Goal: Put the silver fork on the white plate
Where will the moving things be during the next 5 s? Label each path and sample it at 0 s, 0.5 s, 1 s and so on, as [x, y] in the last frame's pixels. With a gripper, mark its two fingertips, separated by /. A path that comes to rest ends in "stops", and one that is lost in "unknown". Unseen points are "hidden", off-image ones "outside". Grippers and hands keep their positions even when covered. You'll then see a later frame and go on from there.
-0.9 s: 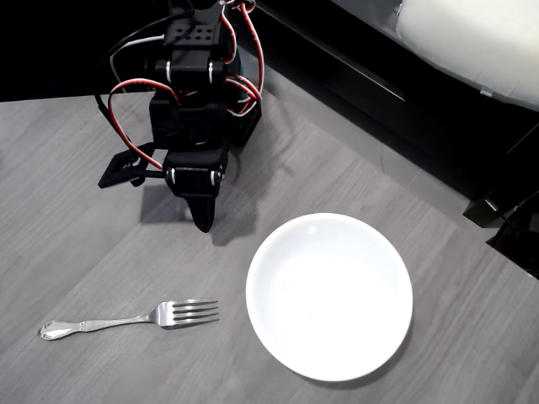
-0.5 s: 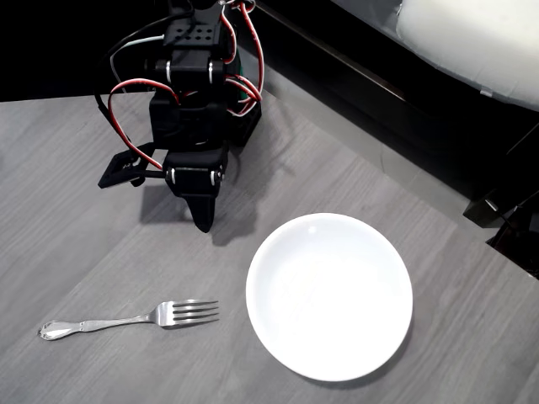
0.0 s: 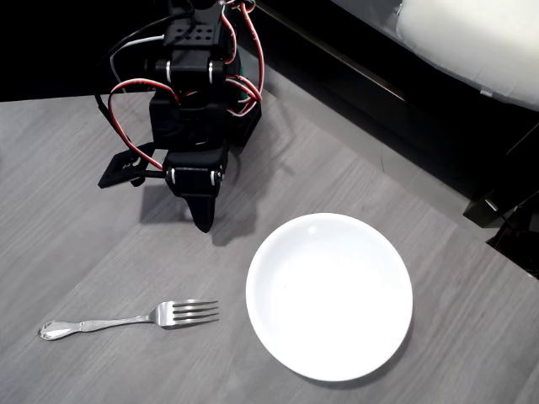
silver fork: [129, 321] [129, 321] [129, 321] [129, 321] [129, 321] [129, 321] [129, 321] [117, 337] [118, 339] [123, 338] [125, 333]
gripper: [206, 228]/[206, 228] [206, 230]/[206, 230] [206, 231]/[206, 231] [198, 234]/[198, 234] [158, 282]/[157, 293] [162, 288]/[164, 328] [167, 302]/[171, 343] [175, 309]/[178, 325] [176, 306]/[179, 327] [146, 303]/[147, 351] [134, 295]/[132, 343]

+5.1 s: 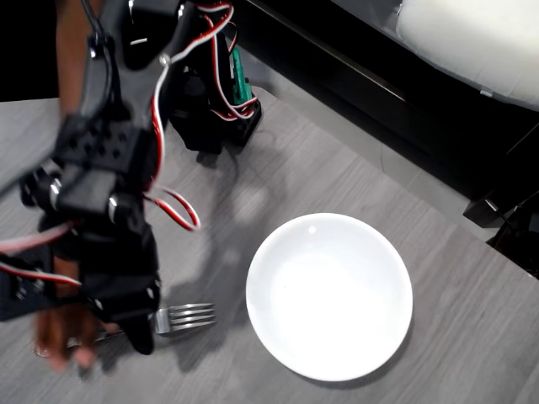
silver fork: [125, 331] [125, 331] [125, 331] [125, 329] [119, 331] [169, 325] [289, 302] [300, 308] [311, 315] stops
white plate: [329, 297] [329, 297] [329, 297] [329, 297] [329, 297] [329, 297] [329, 297] [337, 290] [344, 283] stops
gripper: [144, 299]/[144, 346] [159, 305]/[162, 341] [164, 309]/[167, 331] [166, 308]/[168, 322] [156, 310]/[158, 325] [206, 294]/[211, 309] [309, 268]/[319, 280] [343, 273]/[353, 285] [339, 273]/[377, 318] [295, 275]/[327, 327] [181, 244]/[180, 245]

